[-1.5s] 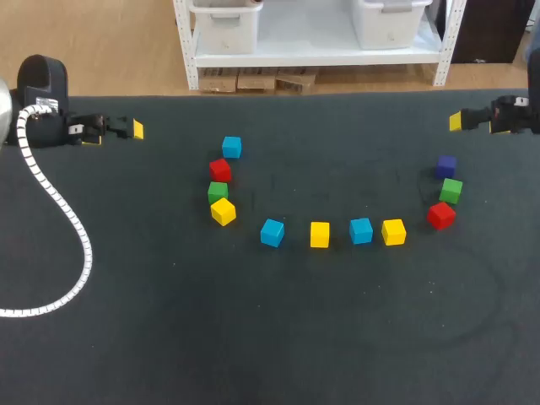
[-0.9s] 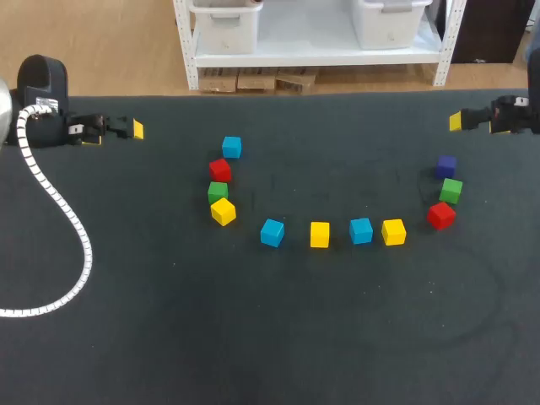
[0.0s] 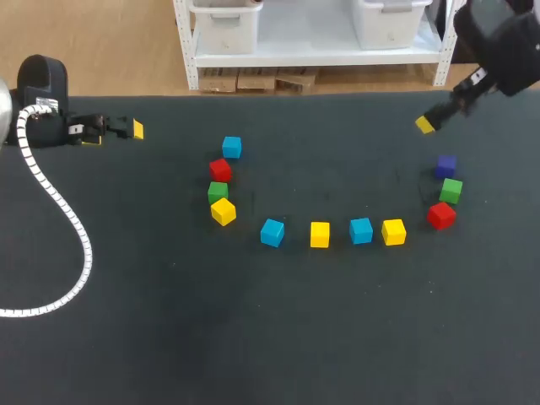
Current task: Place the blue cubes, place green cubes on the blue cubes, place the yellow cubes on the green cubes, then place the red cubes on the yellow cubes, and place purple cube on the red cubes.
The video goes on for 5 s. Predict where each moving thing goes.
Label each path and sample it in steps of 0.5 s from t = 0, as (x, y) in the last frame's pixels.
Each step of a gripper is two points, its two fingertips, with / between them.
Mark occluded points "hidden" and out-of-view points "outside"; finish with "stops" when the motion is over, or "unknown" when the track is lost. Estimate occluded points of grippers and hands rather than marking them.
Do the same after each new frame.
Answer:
robot's right gripper: (425, 126)/(458, 97) (430, 118)/(466, 89) (394, 144)/(419, 108) (397, 194)/(398, 149) (388, 226)/(382, 182) (381, 226)/(375, 184) (382, 230)/(373, 188) (365, 245)/(352, 205) (369, 250)/(359, 211) (370, 246)/(363, 212) (364, 239)/(360, 222)

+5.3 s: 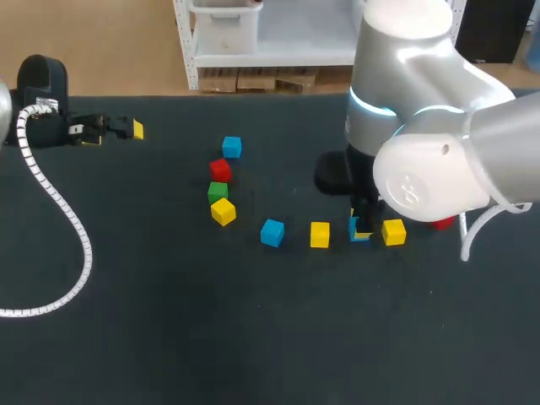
blue cube: (359, 229) (353, 215) (347, 201) (345, 196) stops
robot's right gripper: (361, 236)/(358, 222) (351, 210)/(348, 197) (345, 205)/(343, 193) (347, 202)/(346, 190) (345, 200)/(345, 188) (343, 204)/(342, 182) (345, 185)/(345, 151) (386, 155)/(390, 118) (455, 146)/(469, 108) (474, 161)/(489, 119) (461, 150)/(478, 110)

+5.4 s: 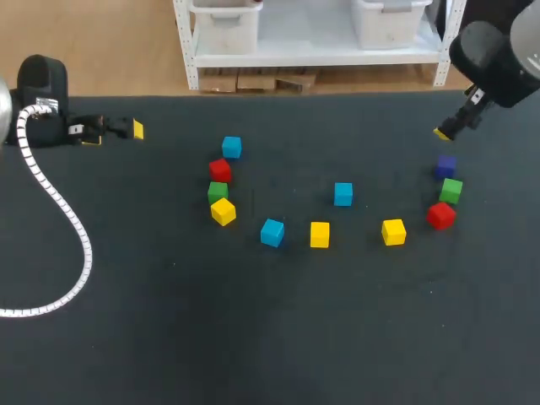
robot's left gripper: (99, 139)/(138, 134) (99, 139)/(138, 134) (99, 139)/(138, 134) (99, 139)/(138, 134) (111, 116)/(150, 117) (102, 70)/(140, 91) (157, 66)/(187, 96) (203, 87)/(215, 122) (225, 119)/(225, 153) (232, 115)/(226, 148) (232, 126)/(228, 144)
robot's right gripper: (442, 133)/(469, 97) (441, 100)/(477, 72) (458, 72)/(499, 50) stops

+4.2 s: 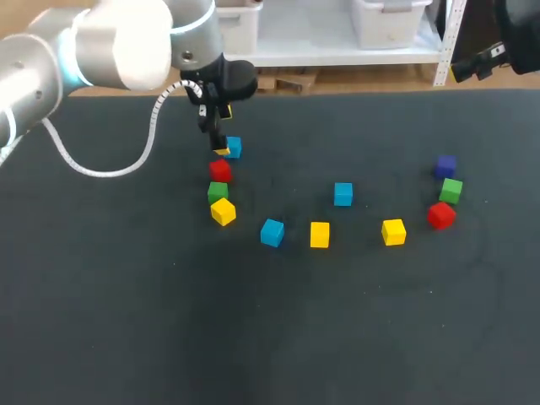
blue cube: (232, 147) (232, 146) (232, 145) (232, 144) (236, 135) (244, 134) (256, 145) (271, 158) (289, 165) (301, 181) (313, 190)
robot's left gripper: (227, 117)/(225, 150) (235, 117)/(227, 148) (233, 127)/(226, 151) (231, 135)/(227, 149) (234, 128)/(232, 138) (240, 119)/(241, 129) (253, 136)/(255, 146) (265, 149)/(267, 159) (286, 154)/(286, 165) (298, 173)/(297, 186) (312, 182)/(312, 194)

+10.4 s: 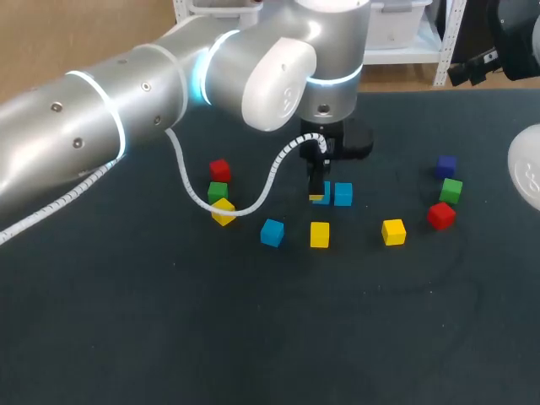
blue cube: (273, 233) (273, 233) (273, 233) (273, 233) (273, 233) (273, 233) (273, 233) (273, 233) (271, 230) (273, 215) (281, 200)
robot's left gripper: (316, 184)/(316, 196) (316, 184)/(316, 198) (309, 164)/(310, 200) (293, 143)/(283, 179) (272, 162)/(268, 200) (266, 188)/(257, 230) (268, 205)/(255, 247) (275, 209)/(262, 250) (274, 218)/(268, 237) (268, 210)/(265, 223) (282, 188)/(280, 200)

